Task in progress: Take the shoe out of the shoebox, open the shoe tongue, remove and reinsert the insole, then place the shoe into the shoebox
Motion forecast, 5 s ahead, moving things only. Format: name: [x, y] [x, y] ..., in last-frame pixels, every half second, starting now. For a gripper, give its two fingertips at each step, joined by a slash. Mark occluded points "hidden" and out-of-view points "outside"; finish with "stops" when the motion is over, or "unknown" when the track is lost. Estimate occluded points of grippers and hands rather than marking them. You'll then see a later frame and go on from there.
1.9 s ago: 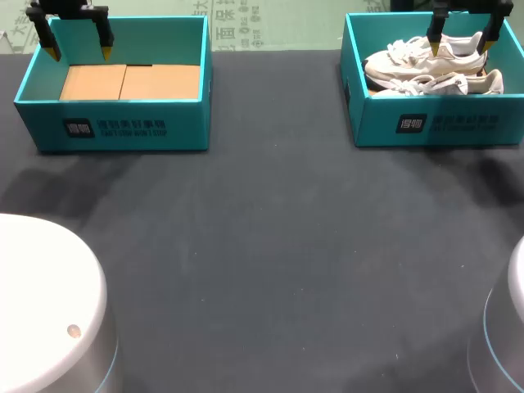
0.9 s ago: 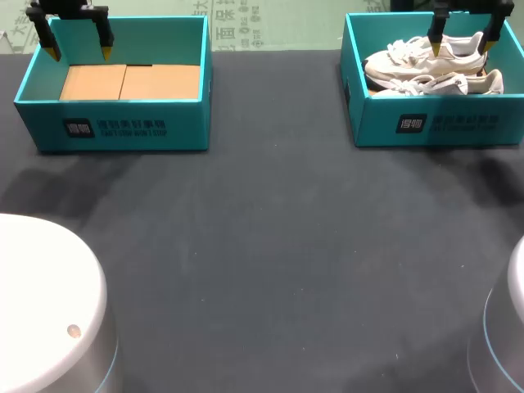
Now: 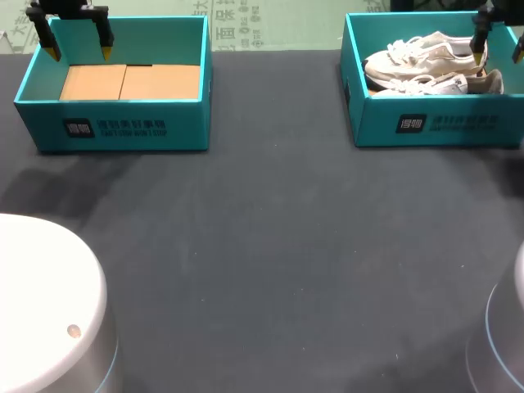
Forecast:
white sneaker: [438, 95] [438, 95] [438, 95] [438, 95] [438, 95] [438, 95] [435, 93] [434, 87] [436, 70] [440, 47] [436, 20]
robot's right gripper: [479, 62]/[514, 60] [487, 72]/[511, 70] [485, 80]/[511, 79] [480, 87]/[511, 86] [478, 92]/[507, 91] [479, 98]/[508, 98] [486, 100]/[498, 100] [489, 95]/[498, 95] [496, 78]/[503, 78] [503, 54]/[510, 54] [501, 27]/[509, 27]

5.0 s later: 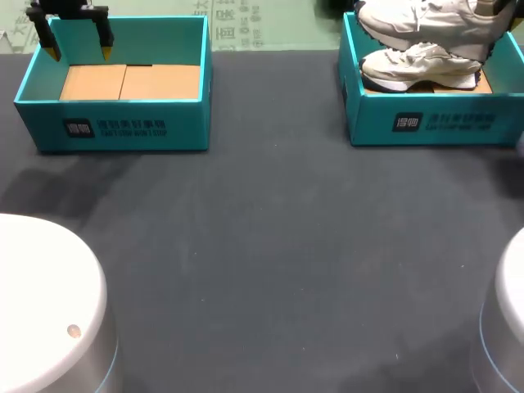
white sneaker: [436, 20] [417, 31] [407, 37] [372, 67] [336, 106] [320, 125] [279, 173] [265, 184] [263, 206] [262, 228] [263, 231]
robot's right gripper: [501, 27]/[509, 27] [486, 34]/[495, 34] [478, 46]/[487, 46] [449, 74]/[458, 74] [410, 119]/[419, 119] [407, 129]/[416, 128] [357, 178]/[366, 178] [345, 186]/[354, 186] [335, 217]/[343, 216] [338, 225]/[346, 225] [339, 232]/[347, 232]

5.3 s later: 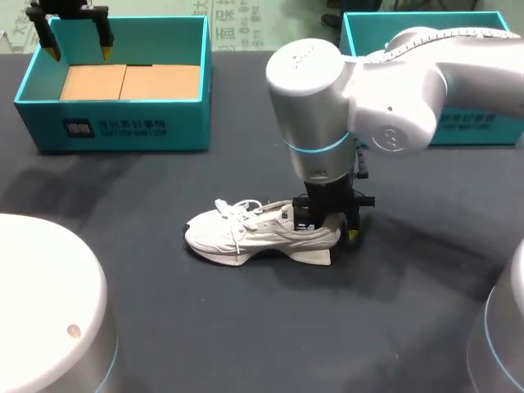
robot's right gripper: [332, 233]/[348, 233] [312, 208]/[359, 207] [332, 199]/[377, 193] [355, 210]/[389, 194] [372, 220]/[389, 199] [380, 230]/[392, 206] [383, 240]/[391, 208] [383, 238]/[390, 205] [382, 239]/[387, 206] [360, 242]/[364, 208] [348, 248]/[352, 215]

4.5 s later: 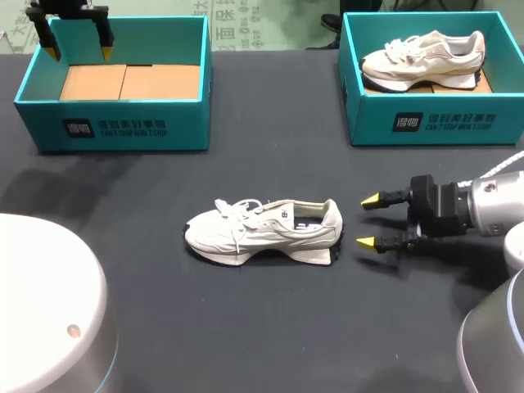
robot's right gripper: [360, 242]/[364, 208] [348, 248]/[352, 215] [335, 251]/[338, 217] [328, 250]/[331, 216] [333, 249]/[336, 216] [356, 251]/[358, 217] [343, 249]/[343, 214] [329, 247]/[329, 213] [321, 247]/[321, 214] [313, 250]/[313, 216] [311, 248]/[310, 217]

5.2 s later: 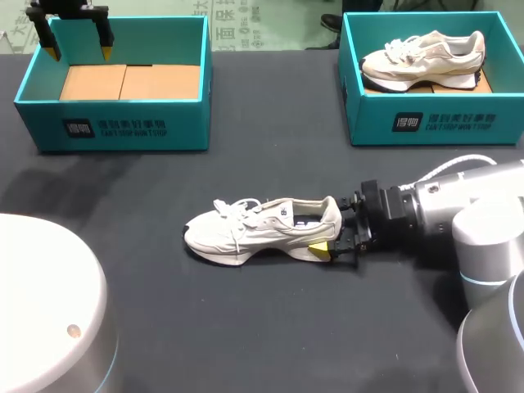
robot's left gripper: [62, 56]/[106, 55] [62, 56]/[106, 55] [82, 71]/[126, 71] [121, 99]/[168, 101] [128, 104]/[176, 108] [198, 146]/[244, 155] [208, 148]/[254, 159] [240, 178]/[286, 188] [257, 190]/[302, 200] [261, 203]/[291, 211] [264, 200]/[297, 208]

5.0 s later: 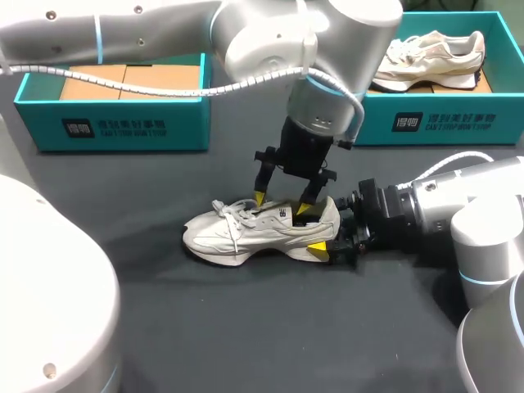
robot's left gripper: [264, 200]/[297, 208] [267, 206]/[296, 214] [260, 212]/[284, 221] [254, 210]/[272, 216] [250, 207]/[252, 207] [231, 200]/[233, 201] [204, 202]/[206, 202] [189, 215]/[191, 215] [173, 228]/[190, 227] [173, 200]/[192, 201] [199, 156]/[209, 160]

